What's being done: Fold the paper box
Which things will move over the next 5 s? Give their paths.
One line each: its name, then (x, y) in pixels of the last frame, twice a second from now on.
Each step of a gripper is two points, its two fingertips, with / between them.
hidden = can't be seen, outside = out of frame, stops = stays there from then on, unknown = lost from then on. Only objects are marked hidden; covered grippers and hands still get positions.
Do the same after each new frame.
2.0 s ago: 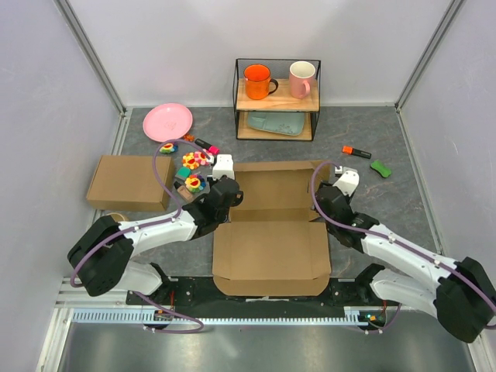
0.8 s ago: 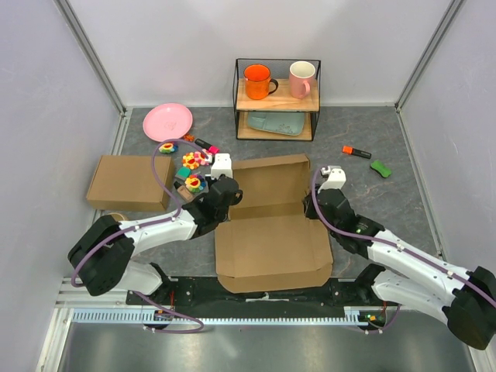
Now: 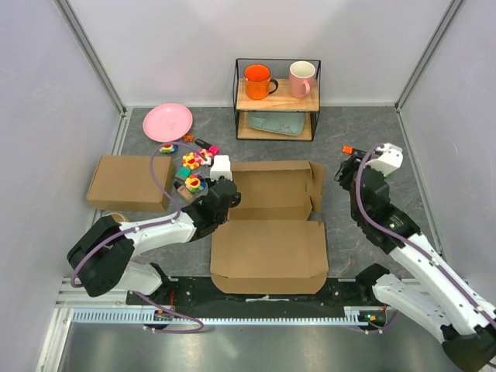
brown cardboard box with flaps: (269, 228) (270, 228) (268, 229) (267, 229) (268, 229) (269, 230) (270, 230) (270, 231) (269, 232) (267, 215) (266, 205)
robot's left gripper: (227, 180)/(227, 180) (227, 180)/(227, 180) (227, 181)/(227, 181) (226, 181)/(226, 181) (228, 181)/(228, 181) (228, 181)/(228, 181) (229, 182)/(229, 182) (228, 183)/(228, 183) (230, 180)/(230, 180) (229, 165)/(229, 165) (226, 165)/(226, 165)
robot's right gripper: (343, 161)/(358, 167) (318, 183)/(334, 189) (310, 181)/(327, 185) (309, 182)/(326, 184) (309, 182)/(327, 184) (295, 190)/(313, 190) (305, 185)/(309, 185) (308, 189)/(313, 189) (311, 191)/(311, 191) (306, 176)/(306, 176) (302, 168)/(306, 168)

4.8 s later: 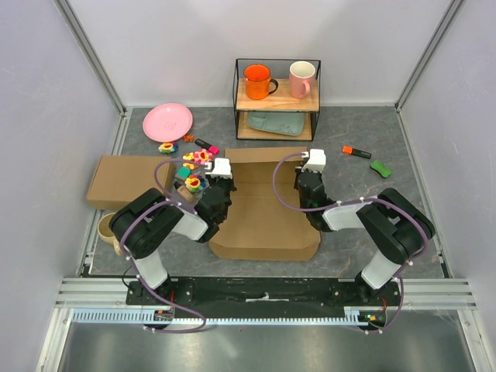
brown cardboard box with flaps: (266, 205) (266, 209) (266, 209) (266, 209) (267, 209) (277, 212) (291, 217) (295, 219) stops
robot's left gripper: (226, 162)/(226, 162) (226, 165)/(226, 165) (227, 165)/(227, 165) (227, 165)/(227, 165) (227, 166)/(227, 166) (228, 170)/(240, 175) (238, 186)/(249, 196) (232, 184)/(245, 189) (231, 194)/(240, 188) (240, 192)/(246, 187) (239, 188)/(245, 185)
robot's right gripper: (304, 167)/(304, 167) (302, 174)/(319, 177) (305, 176)/(329, 179) (304, 143)/(327, 148) (297, 157)/(314, 161) (300, 158)/(316, 162) (302, 156)/(319, 162) (302, 158)/(318, 163) (302, 158)/(319, 163) (305, 162)/(322, 166) (309, 161)/(329, 167)

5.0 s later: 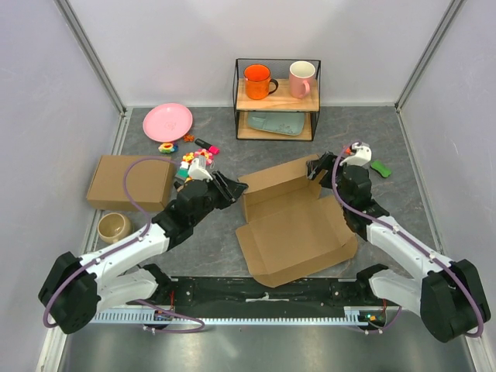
brown cardboard box with flaps: (293, 221) (284, 222) (269, 226) (266, 229) (264, 231) stops
robot's left gripper: (239, 188)/(246, 185) (233, 174)/(240, 173) (232, 172)/(239, 171) (230, 182)/(235, 181) (228, 183)/(232, 182) (225, 184)/(231, 182) (213, 182)/(229, 177) (186, 173)/(204, 167) (165, 200)/(185, 192) (165, 208)/(184, 199) (161, 209)/(180, 200)
robot's right gripper: (309, 162)/(329, 167) (306, 164)/(323, 168) (303, 180)/(316, 183) (301, 184)/(313, 188) (301, 182)/(311, 188) (300, 186)/(314, 193) (303, 181)/(326, 187) (273, 173)/(303, 161) (259, 209)/(274, 187) (267, 200)/(277, 181) (271, 188)/(272, 185)

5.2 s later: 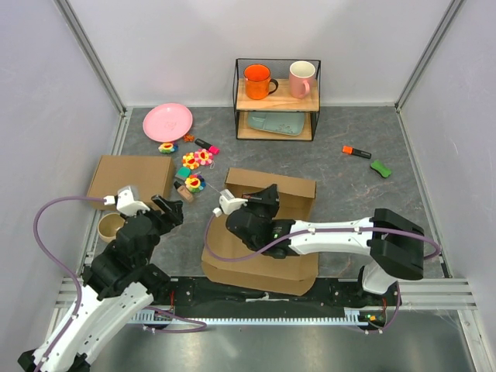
brown cardboard box with flaps: (263, 232) (241, 169) (257, 140) (264, 155) (264, 174) (242, 177) stops
robot's left gripper: (160, 209)/(179, 201) (154, 191)/(172, 182) (147, 173)/(165, 165) (176, 186)/(191, 181) (204, 203)/(216, 202) (212, 206)/(224, 206) (201, 203)/(214, 202) (197, 209)/(209, 207) (196, 213)/(209, 210) (201, 215)/(214, 211) (206, 213)/(218, 210)
robot's right gripper: (274, 184)/(274, 184) (302, 132)/(302, 132) (332, 157)/(332, 157) (307, 198)/(307, 198) (291, 227)/(291, 227) (269, 210)/(287, 225) (302, 168)/(331, 172) (330, 149)/(353, 157) (369, 140)/(387, 155) (380, 162)/(392, 180) (379, 161)/(393, 178)

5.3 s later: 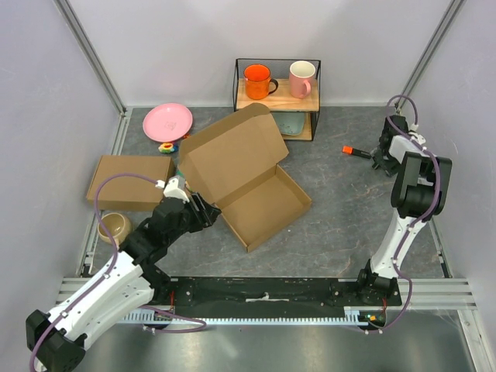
brown cardboard box with flaps: (243, 177) (243, 177) (243, 177) (243, 177) (243, 177) (243, 177) (248, 175) (264, 172) (268, 172) stops
green bone-shaped eraser: hidden hidden (285, 163) (249, 218) (255, 209) (255, 209) (256, 208) (261, 205) stops
robot's left gripper: (206, 214)/(219, 210) (208, 213)/(220, 210) (203, 215)/(215, 211) (198, 218)/(209, 214) (200, 222)/(211, 218) (210, 225)/(220, 220) (214, 222)/(225, 218) (221, 208)/(234, 204) (223, 207)/(234, 206) (217, 198)/(232, 196) (191, 145)/(209, 142)
robot's right gripper: (379, 162)/(390, 175) (375, 156)/(379, 160) (275, 167)/(279, 167) (244, 217)/(261, 210) (268, 176)/(293, 169) (283, 182)/(307, 177) (294, 187)/(304, 185) (305, 199)/(312, 200) (300, 206)/(308, 208) (299, 201)/(323, 206) (299, 173)/(327, 174)

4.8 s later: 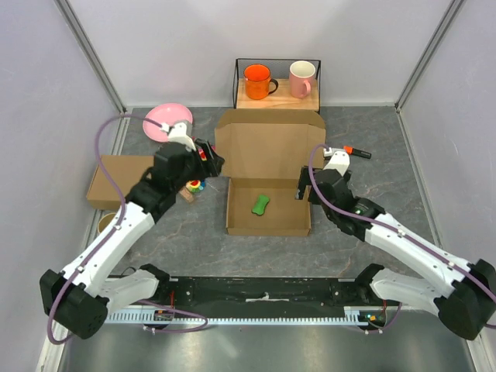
brown cardboard box with flaps: (269, 170) (269, 170) (269, 170) (268, 170) (268, 174) (264, 174) (263, 174) (264, 175) (264, 178) (264, 182) (265, 186)
robot's left gripper: (203, 162)/(222, 159) (205, 154)/(220, 153) (211, 146)/(223, 145) (222, 153)/(222, 153) (223, 157)/(223, 157) (219, 155)/(219, 155) (219, 157)/(219, 157) (221, 155)/(221, 155) (223, 161)/(223, 161) (225, 163)/(225, 163) (225, 169)/(225, 169)
robot's right gripper: (299, 184)/(326, 186) (297, 177)/(324, 177) (299, 178)/(327, 177) (306, 171)/(334, 172) (324, 149)/(351, 157) (313, 152)/(339, 157) (302, 150)/(325, 153) (300, 156)/(308, 156) (305, 163)/(305, 163) (303, 169)/(303, 169) (303, 175)/(306, 175)

